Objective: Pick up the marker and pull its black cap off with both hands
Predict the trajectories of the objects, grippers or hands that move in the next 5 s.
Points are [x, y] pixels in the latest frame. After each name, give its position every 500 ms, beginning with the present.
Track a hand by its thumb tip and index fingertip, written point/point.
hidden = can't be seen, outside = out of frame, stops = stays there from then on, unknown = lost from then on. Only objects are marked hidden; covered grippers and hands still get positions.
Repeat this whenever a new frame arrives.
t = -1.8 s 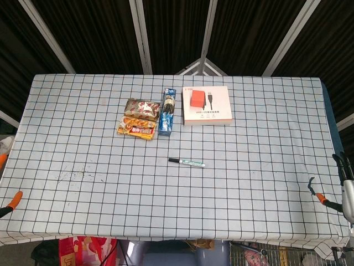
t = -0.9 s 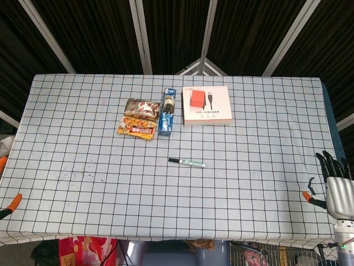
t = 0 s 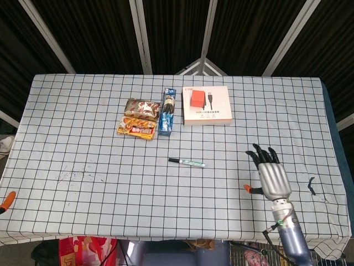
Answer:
left robot hand: [14, 192]/[0, 156] [8, 191]/[0, 155] [6, 190]/[0, 154] [3, 190]/[0, 154] [1, 190]/[0, 154] [2, 190]/[0, 155] [3, 191]/[0, 155] [2, 191]/[0, 155] [17, 187]/[8, 150] [43, 181]/[33, 147] [79, 175]/[77, 147]
right robot hand: [244, 186]/[246, 152] [194, 175]/[193, 151] [194, 171]/[194, 153] [193, 168]/[194, 156] [193, 167]/[194, 158] [195, 167]/[196, 161] [195, 167]/[196, 162] [193, 166]/[194, 160] [195, 164]/[196, 158] [198, 164]/[199, 158] [197, 166]/[198, 160]

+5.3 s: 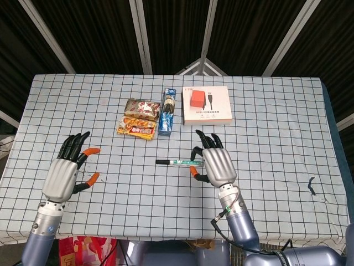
green and white marker: [181, 162] [168, 165] [155, 169] [149, 169] [150, 168] [146, 168] stops
black marker cap: [163, 162] [149, 165] [135, 170] [130, 169] [131, 167] [127, 168] stops
left robot hand: [98, 173]/[100, 150] [109, 170]/[112, 151] [114, 171]/[116, 153] [116, 171]/[118, 154] [113, 171]/[115, 154] [115, 170]/[117, 154] [119, 171]/[121, 157] [123, 172]/[124, 160] [127, 172]/[128, 162] [129, 172]/[130, 164] [130, 172]/[131, 165]
right robot hand: [191, 167]/[192, 160] [178, 169]/[179, 163] [166, 173]/[166, 166] [160, 173]/[160, 166] [160, 172]/[161, 165] [157, 172]/[157, 165] stops

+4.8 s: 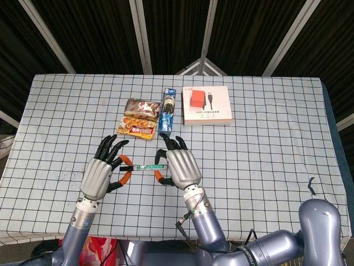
green and white marker: [146, 167] [147, 167] [147, 167] [149, 166] [161, 161] [179, 165] [182, 173] [178, 178] [177, 177] [179, 173] [181, 170]
black marker cap: [127, 168] [127, 168] [128, 168] [127, 167] [114, 166] [95, 169] [104, 168] [119, 171] [125, 171] stops
left robot hand: [130, 172]/[131, 165] [130, 171]/[131, 165] [131, 171]/[132, 165] [129, 171]/[130, 165] [116, 170]/[117, 163] [97, 172]/[97, 166] [105, 171]/[105, 165] [120, 174]/[121, 168] [124, 175]/[127, 161] [116, 174]/[118, 152] [87, 171]/[85, 144]
right robot hand: [156, 171]/[157, 164] [157, 170]/[157, 163] [157, 170]/[158, 163] [159, 169]/[159, 162] [169, 165]/[170, 158] [187, 169]/[187, 163] [189, 176]/[190, 171] [185, 180]/[186, 175] [183, 180]/[184, 175] [185, 176]/[187, 171] [188, 174]/[189, 164]

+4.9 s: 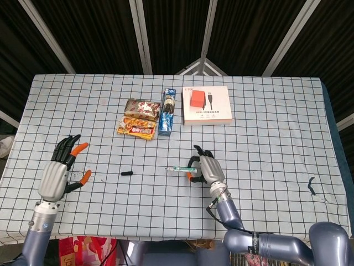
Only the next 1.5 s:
left robot hand: [90, 171]/[87, 144] [78, 170]/[73, 141] [70, 170]/[63, 140] [44, 180]/[36, 150]
right robot hand: [188, 172]/[189, 167] [186, 180]/[189, 150] [189, 178]/[191, 144] [253, 172]/[254, 141]

